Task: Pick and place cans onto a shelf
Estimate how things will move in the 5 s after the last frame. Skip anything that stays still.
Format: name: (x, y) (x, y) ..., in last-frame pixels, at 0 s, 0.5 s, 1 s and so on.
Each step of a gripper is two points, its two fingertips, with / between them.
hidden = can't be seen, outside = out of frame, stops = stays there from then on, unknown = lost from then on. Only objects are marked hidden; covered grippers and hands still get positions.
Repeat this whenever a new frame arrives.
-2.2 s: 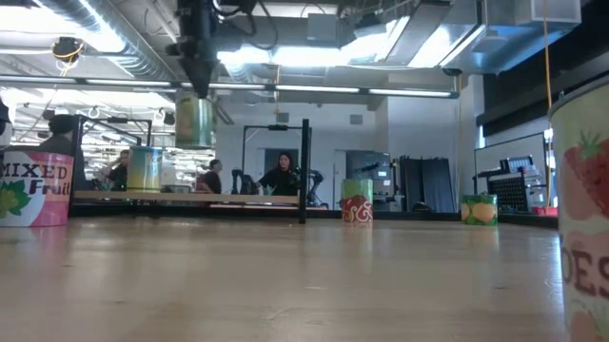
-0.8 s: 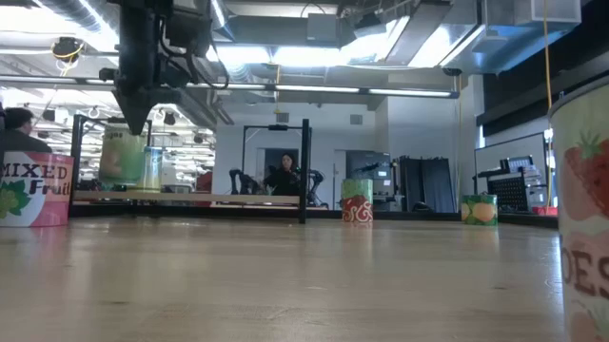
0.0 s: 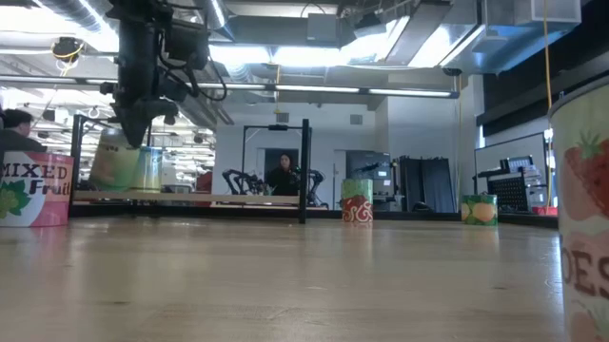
green and orange can: (115, 160) (119, 161) (124, 162) (128, 162) (128, 162) (127, 162) (125, 162) (123, 162) stops
robot's left gripper: (134, 145)/(135, 146) (134, 145)/(135, 146) (133, 142)/(133, 142) (139, 126)/(139, 126) (156, 120)/(156, 120) (157, 141)/(157, 141) (146, 140)/(146, 140) (150, 142)/(150, 142) (130, 138)/(130, 138) (159, 111)/(159, 111) (131, 61)/(131, 60)

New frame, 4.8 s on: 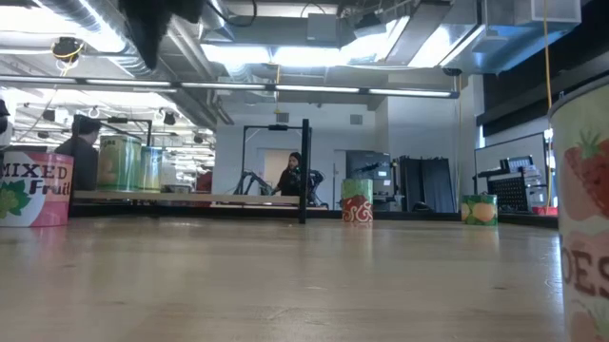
pink mixed fruit can: (30, 189) (30, 189) (30, 189) (30, 189) (30, 189) (30, 189) (29, 189) (55, 170) (123, 121) (180, 90) (189, 131)
robot's left gripper: (152, 68)/(152, 67) (123, 55)/(123, 51) (55, 66)/(57, 63) (37, 119)/(38, 118) (35, 140)/(36, 140) (34, 149)/(35, 149) (34, 157)/(34, 158) (27, 161)/(27, 161) (98, 81)/(98, 80) (185, 61)/(185, 61) (202, 114)/(202, 114)

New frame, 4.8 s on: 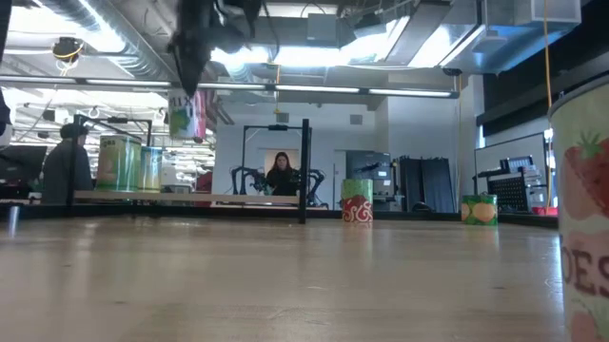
pink mixed fruit can: (187, 113) (191, 158) (182, 172) stops
robot's left gripper: (190, 94)/(190, 94) (196, 139)/(196, 139) (187, 155)/(189, 156) (196, 136)/(198, 137) (195, 143)/(195, 144) (190, 157)/(190, 157) (187, 158)/(187, 158) (176, 155)/(176, 155) (178, 157)/(178, 157) (184, 122)/(184, 122) (177, 42)/(177, 42)
robot's right gripper: outside outside outside outside outside outside outside outside outside outside (374, 27)/(376, 30)

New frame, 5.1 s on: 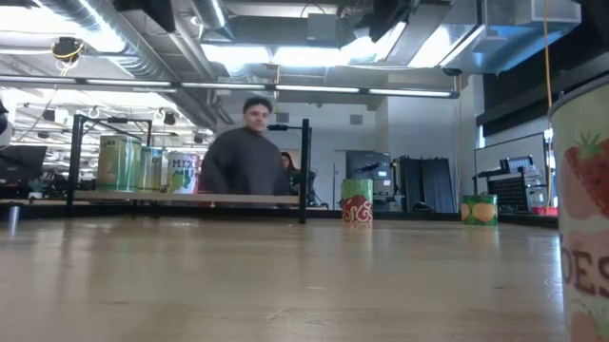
green and red swirl can: (358, 200) (358, 200) (358, 200) (358, 200) (358, 200) (359, 200) (359, 198) (355, 186) (352, 178) (352, 178) (355, 126)
robot's left gripper: (174, 32)/(174, 32) (159, 11)/(159, 11) stops
robot's right gripper: (369, 39)/(371, 42) (352, 104)/(356, 105) (350, 141)/(353, 141) (355, 166)/(357, 166) (361, 177)/(364, 177) (359, 184)/(361, 183) (360, 185)/(360, 185) (358, 173)/(358, 172) (352, 159)/(352, 159) (353, 159)/(353, 159) (357, 106)/(357, 106)

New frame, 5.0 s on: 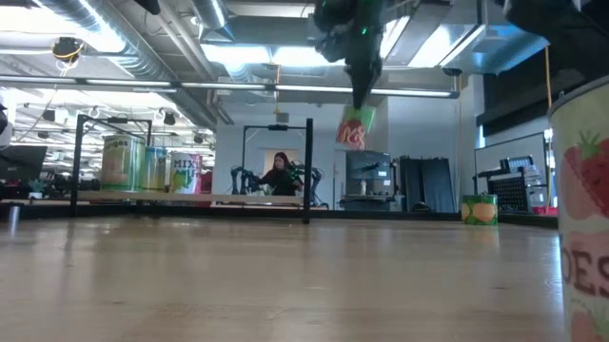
green and red swirl can: (355, 126) (349, 73) (325, 75) (307, 100) (291, 139) (301, 182) (310, 197) (314, 197) stops
robot's left gripper: (159, 13)/(159, 13) (159, 13)/(159, 13) (158, 11)/(158, 11) (153, 14)/(153, 14) (142, 43)/(142, 43) (136, 58)/(136, 58) (137, 58)/(137, 58) (136, 58)/(136, 58) (155, 48)/(155, 48) (210, 11)/(209, 9) (262, 57)/(257, 51)
robot's right gripper: (357, 106)/(357, 106) (356, 52)/(356, 52) (336, 44)/(336, 44) (320, 85)/(320, 85) (305, 114)/(304, 114) (320, 171)/(319, 171) (324, 179)/(320, 179) (331, 156)/(327, 157) (337, 62)/(334, 66) outside outside

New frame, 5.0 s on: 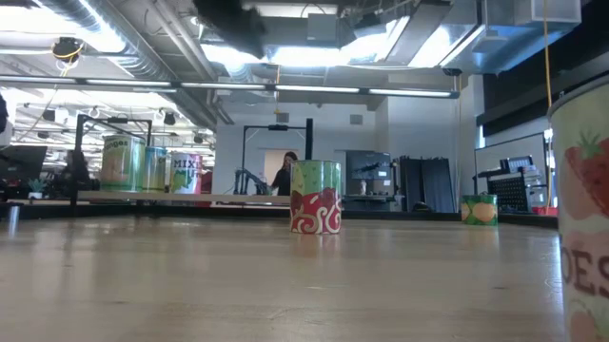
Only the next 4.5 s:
green and red swirl can: (316, 197) (316, 197) (316, 197) (316, 197) (309, 189) (275, 146) (222, 110) (198, 131) (173, 153) (171, 161)
robot's left gripper: (262, 57)/(257, 51) (314, 139)/(310, 139) (316, 153)/(313, 155) (310, 167)/(308, 169) (307, 175)/(307, 175) (279, 111)/(279, 111) (231, 86)/(231, 86) (210, 90)/(210, 90) (187, 134)/(187, 134) (185, 142)/(185, 142)

